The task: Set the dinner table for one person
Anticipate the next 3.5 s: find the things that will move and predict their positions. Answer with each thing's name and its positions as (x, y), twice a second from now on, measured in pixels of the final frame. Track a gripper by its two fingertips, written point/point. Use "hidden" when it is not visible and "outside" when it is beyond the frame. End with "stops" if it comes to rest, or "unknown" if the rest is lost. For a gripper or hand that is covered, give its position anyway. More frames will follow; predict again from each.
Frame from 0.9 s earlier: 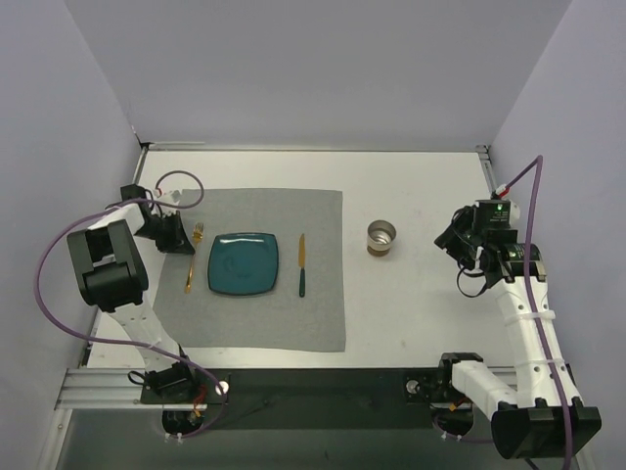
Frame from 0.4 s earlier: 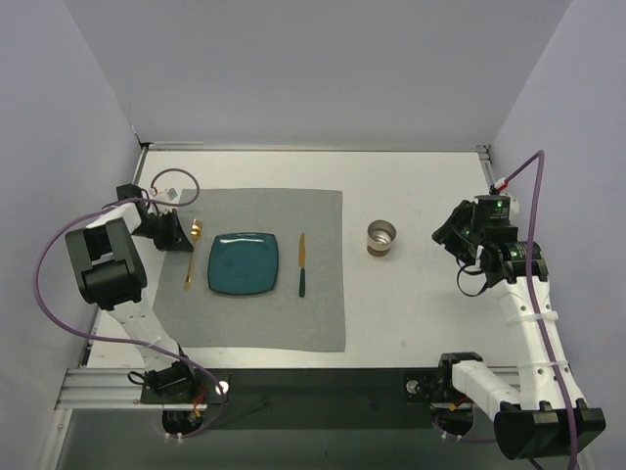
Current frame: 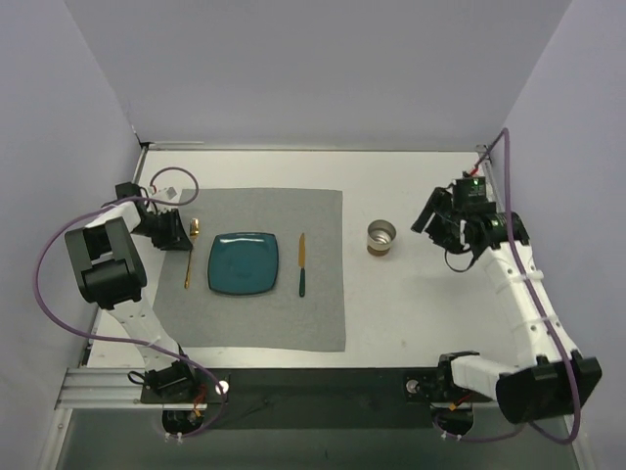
metal cup with brown base: (380, 238) (380, 238) (378, 219) (333, 187) (309, 192) (306, 201) stops
left gripper: (193, 248)/(185, 249) (180, 237)/(161, 240) (176, 245)/(154, 247) (176, 263)/(154, 262) (176, 270)/(154, 266) (175, 272)/(153, 268) (172, 277)/(152, 276) (171, 293)/(151, 291)
right gripper: (412, 229)/(437, 245) (387, 230)/(413, 239) (379, 214)/(391, 220) (337, 188)/(343, 193) (315, 193)/(321, 197) (315, 209)/(342, 212) (367, 230)/(395, 234) (407, 257)/(434, 265)

